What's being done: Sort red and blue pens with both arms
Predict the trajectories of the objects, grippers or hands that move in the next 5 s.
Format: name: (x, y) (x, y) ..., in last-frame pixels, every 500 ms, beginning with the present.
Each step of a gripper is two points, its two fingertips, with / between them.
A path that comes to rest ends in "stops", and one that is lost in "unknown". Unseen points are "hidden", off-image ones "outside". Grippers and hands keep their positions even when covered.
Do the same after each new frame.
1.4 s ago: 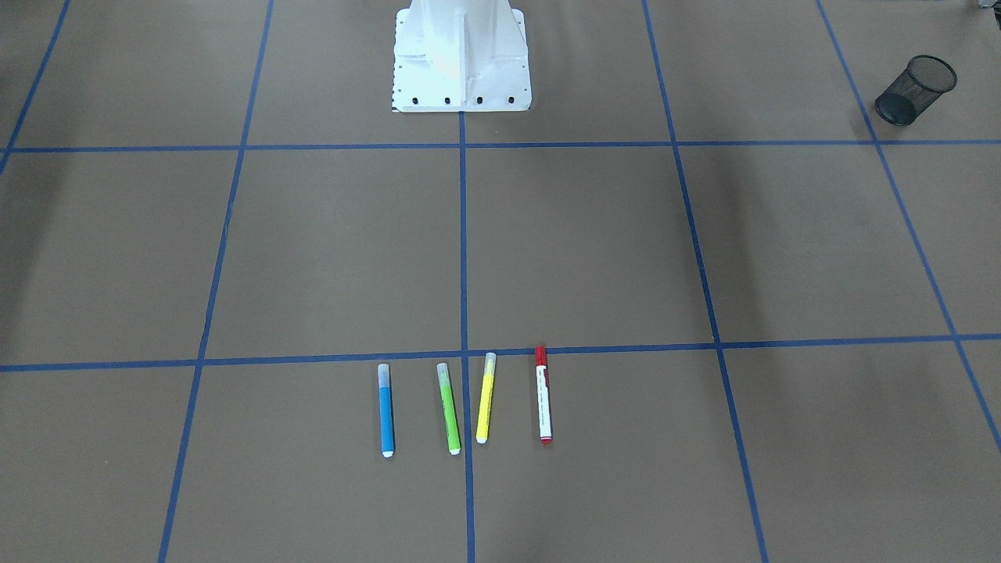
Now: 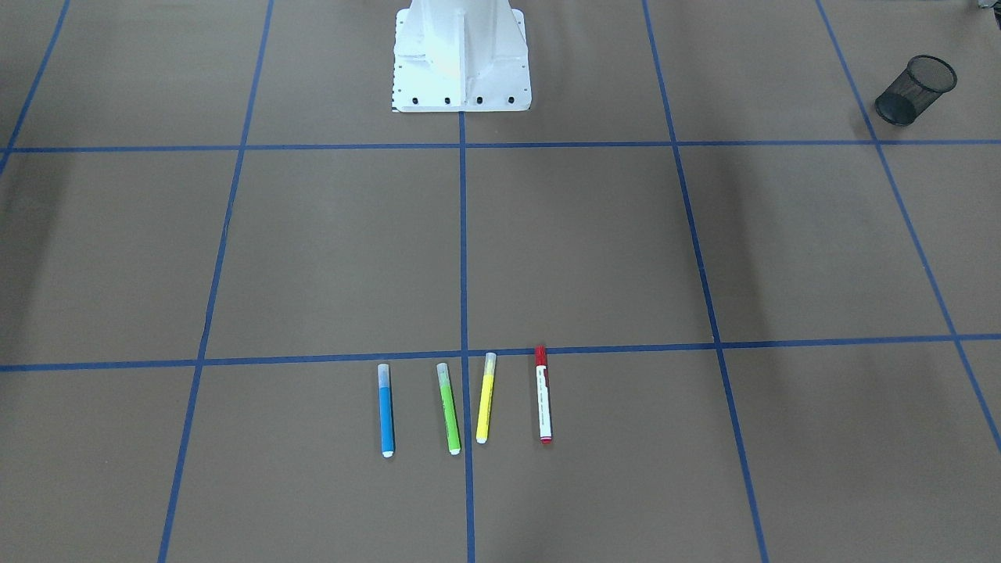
robot's left gripper: outside outside outside outside/(940, 287) (782, 327)/(717, 321) (634, 358)/(573, 357) (584, 367)/(528, 368) (576, 374)/(529, 374) (565, 369)/(526, 369) (550, 365)/(519, 366) (548, 365)/(521, 366)
robot's right gripper: outside outside outside outside outside (16, 311)/outside (115, 325)/(41, 337) (163, 330)/(89, 340) (176, 329)/(103, 339) stops

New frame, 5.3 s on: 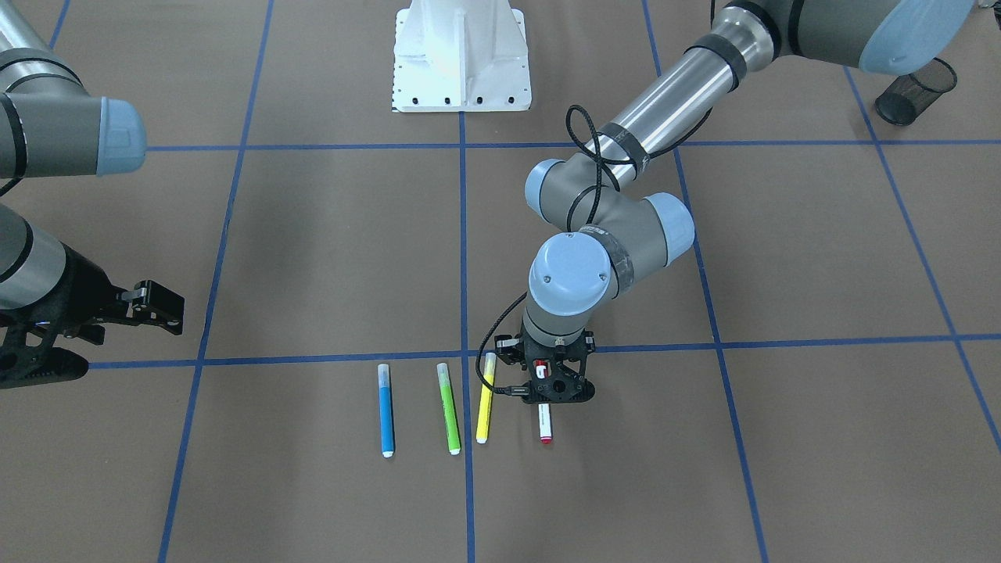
red and white pen: (543, 394) (543, 394) (543, 394) (563, 400) (613, 412) (724, 423) (765, 419) (779, 414) stops
robot's left gripper: (547, 365)/(521, 366) (547, 365)/(524, 366) (544, 364)/(528, 365) (540, 367)/(530, 367) (607, 375)/(595, 377) (705, 383)/(694, 387) (755, 375)/(744, 378) stops
robot's right gripper: (178, 328)/(106, 338) (178, 329)/(105, 338) (177, 328)/(105, 338) (180, 331)/(108, 341) (218, 381)/(145, 393) (317, 407)/(247, 418) (383, 397)/(321, 405) (401, 389)/(344, 395) (409, 381)/(356, 385) (407, 380)/(362, 384) (400, 381)/(370, 384)

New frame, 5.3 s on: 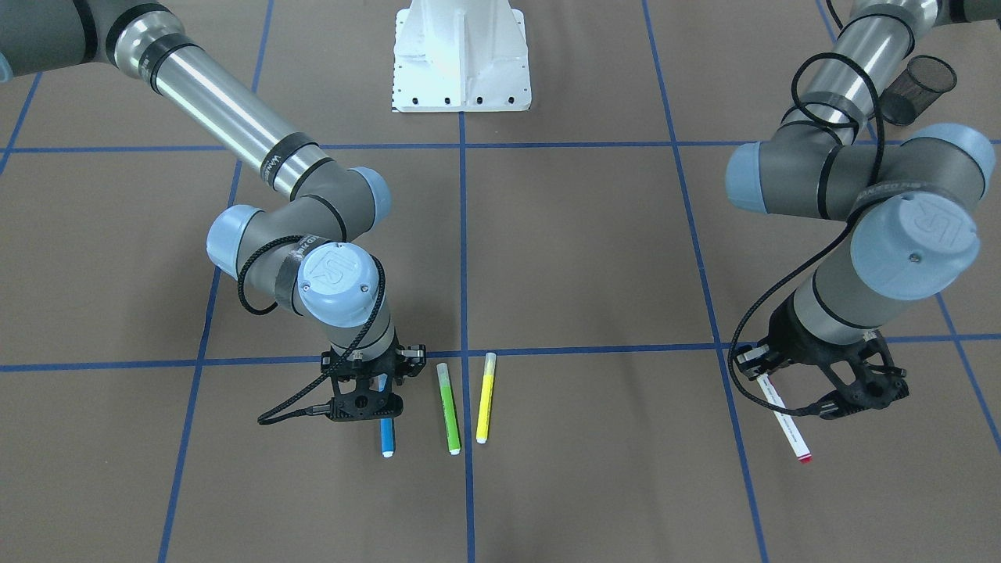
red and white pen: (780, 413) (799, 408) (817, 403) (871, 378) (996, 313) hidden hidden hidden hidden hidden hidden
blue pen: (385, 410) (368, 414) (352, 419) (291, 421) (141, 416) hidden hidden hidden hidden hidden hidden
robot's left gripper: (758, 370)/(747, 373) (758, 370)/(747, 373) (769, 368)/(758, 370) (866, 339)/(854, 341) (996, 288)/(984, 289) outside outside outside (979, 27)/(976, 34) (949, 18)/(949, 25) (941, 19)/(941, 27)
robot's right gripper: (397, 381)/(371, 384) (388, 382)/(378, 383) (379, 390)/(368, 391) (279, 380)/(266, 381) (129, 373)/(115, 377) outside outside outside outside outside outside

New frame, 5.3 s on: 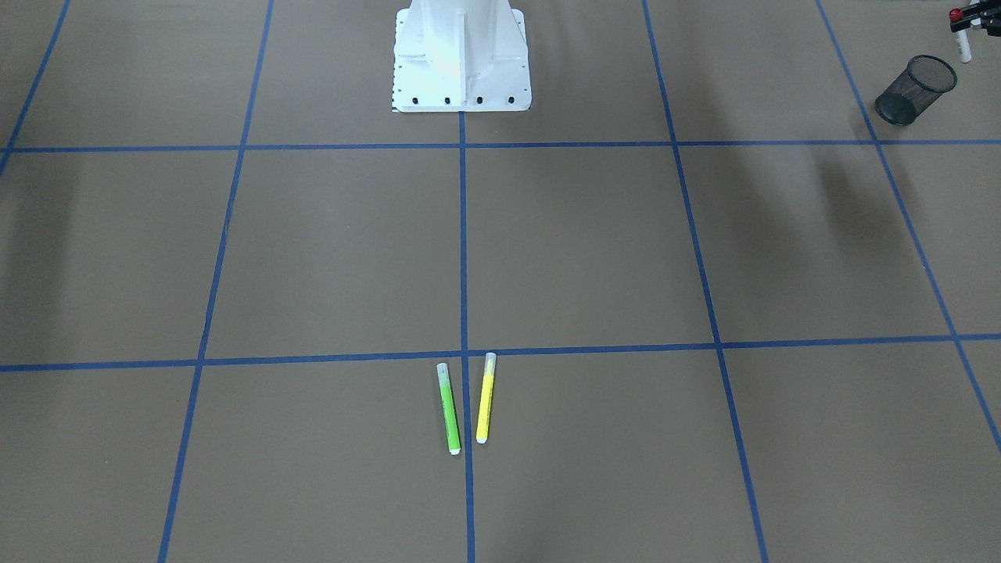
red and white pen: (960, 36) (958, 40) (956, 43) (954, 47) (953, 49) (947, 56) (909, 87) (911, 92) stops
robot's left gripper: (938, 22)/(939, 29) (935, 25)/(935, 33) (933, 28)/(935, 36) (934, 35)/(936, 43) (934, 40)/(936, 48) (933, 37)/(938, 50) (936, 20)/(952, 62) (946, 30)/(964, 72) (978, 57)/outside outside outside

